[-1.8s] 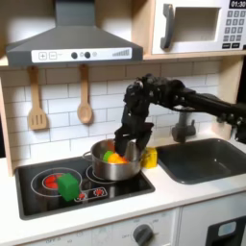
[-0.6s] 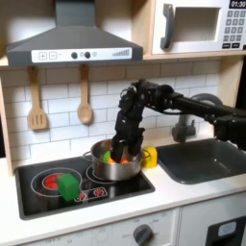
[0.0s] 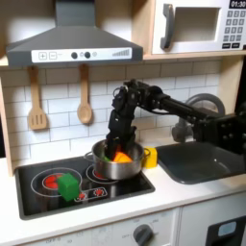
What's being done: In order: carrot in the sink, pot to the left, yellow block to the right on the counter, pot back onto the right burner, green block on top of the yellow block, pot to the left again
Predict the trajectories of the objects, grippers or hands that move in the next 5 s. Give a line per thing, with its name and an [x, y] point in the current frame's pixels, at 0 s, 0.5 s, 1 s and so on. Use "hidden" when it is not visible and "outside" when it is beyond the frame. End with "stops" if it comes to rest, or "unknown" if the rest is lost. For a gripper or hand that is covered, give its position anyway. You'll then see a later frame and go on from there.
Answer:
orange toy carrot: [120, 160] [120, 159] [122, 160] [124, 159] [125, 156] [129, 148] [145, 148] [163, 152] [181, 155] [194, 158] [202, 161]
gripper: [117, 152] [114, 155] [115, 157] [118, 157] [120, 149] [121, 139] [132, 133] [157, 136] [174, 144] [190, 148] [196, 153]

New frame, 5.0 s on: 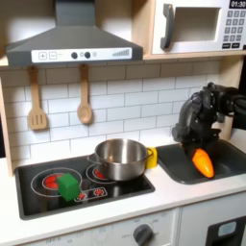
orange toy carrot: [202, 161] [200, 161] [197, 159] [187, 155] [183, 165] [180, 171] [178, 171] stops
gripper: [196, 153] [194, 154] [193, 151] [181, 148] [176, 146] [178, 141] [165, 136] [155, 134] [145, 133] [130, 139] [130, 150]

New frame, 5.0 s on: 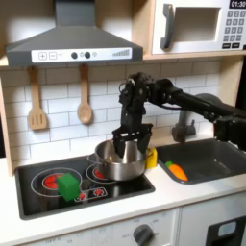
silver metal pot: [121, 160] [121, 160] [120, 161] [118, 162] [114, 163] [107, 164] [98, 164] [87, 164] [85, 165] [86, 164] [88, 163]
gripper: [130, 150] [128, 155] [115, 161] [110, 163] [102, 160] [96, 156] [84, 156] [75, 160] [78, 161] [99, 150] [114, 139]

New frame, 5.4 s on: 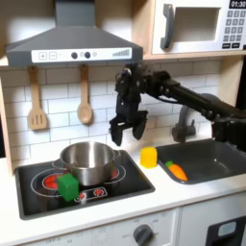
gripper: [126, 137] [138, 140] [146, 139] [147, 141] [148, 144] [147, 145] [151, 149] [151, 151] [149, 151] [149, 152] [151, 154]

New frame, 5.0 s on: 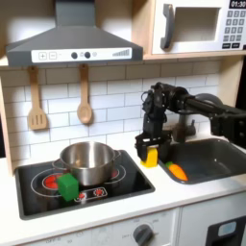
yellow block: [149, 157] [149, 157] [149, 156] [148, 156] [146, 155] [150, 158] [158, 165] [157, 166] [157, 168] [158, 172] [159, 173]
gripper: [151, 154] [150, 153] [148, 152] [149, 153] [145, 150] [150, 154] [158, 160] [158, 162] [156, 164] stops

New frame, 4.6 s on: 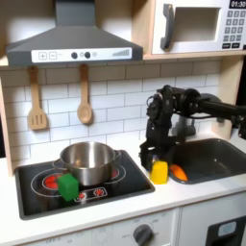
gripper: [156, 164] [156, 161] [151, 140] [146, 141] [138, 147] [125, 153] [108, 157] [92, 164] [85, 170] [83, 170] [78, 169]

